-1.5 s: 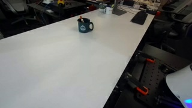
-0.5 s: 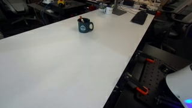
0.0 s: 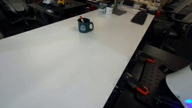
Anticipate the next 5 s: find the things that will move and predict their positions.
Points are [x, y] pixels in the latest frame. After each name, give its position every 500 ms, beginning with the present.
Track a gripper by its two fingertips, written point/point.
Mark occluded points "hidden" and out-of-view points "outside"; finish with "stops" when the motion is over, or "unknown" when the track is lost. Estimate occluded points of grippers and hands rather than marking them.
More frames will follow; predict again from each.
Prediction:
gripper: outside outside outside outside outside outside outside outside outside outside/[78, 2] [91, 0]/[78, 5]

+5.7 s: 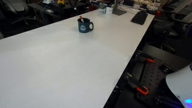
gripper: [90, 7]/[79, 12] [91, 9]/[81, 15] [91, 10]/[81, 15] [88, 14]/[79, 19] [87, 15]/[78, 20] [88, 15]/[79, 21] [94, 14]/[86, 21] [92, 18]/[88, 21] [93, 17]/[87, 22] [90, 7]/[81, 13] [91, 8]/[82, 14]

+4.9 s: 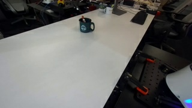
gripper: [91, 6]/[81, 12] [93, 13]/[84, 19] [93, 14]/[84, 19] [90, 15]/[82, 21] [89, 17]/[82, 21] [88, 19]/[85, 20] [87, 20]/[86, 20] [88, 20]/[85, 22] [89, 18]/[83, 22] [89, 16]/[81, 21] [89, 16]/[81, 20]

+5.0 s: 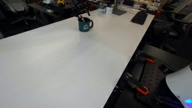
gripper: [89, 16]/[81, 20] [85, 11]/[76, 14] [84, 13]/[75, 16] [86, 14]/[77, 17] [86, 16]/[79, 19] [83, 18]/[81, 19] [85, 18]/[81, 19] [86, 15]/[78, 18] [85, 14]/[76, 17] [84, 14]/[74, 17] [84, 14]/[74, 17]

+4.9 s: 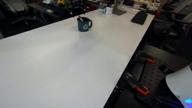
gripper: [84, 14]/[74, 17] [83, 17]/[74, 20] [85, 19]/[76, 21] [86, 18]/[77, 21] [86, 18]/[77, 20] [84, 12]/[74, 14] [85, 13]/[75, 15] [85, 16]/[76, 18] [85, 16]/[77, 19] [85, 16]/[76, 19] [84, 15]/[75, 17]

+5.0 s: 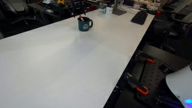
gripper: [84, 15]/[75, 17] [85, 15]/[76, 17] [87, 16]/[78, 19] [89, 16]/[80, 20] [90, 17]/[82, 20] [90, 19]/[84, 22] [91, 18]/[83, 22] [88, 14]/[80, 17] [86, 13]/[78, 16] [88, 18]/[79, 22] [88, 19]/[80, 22]

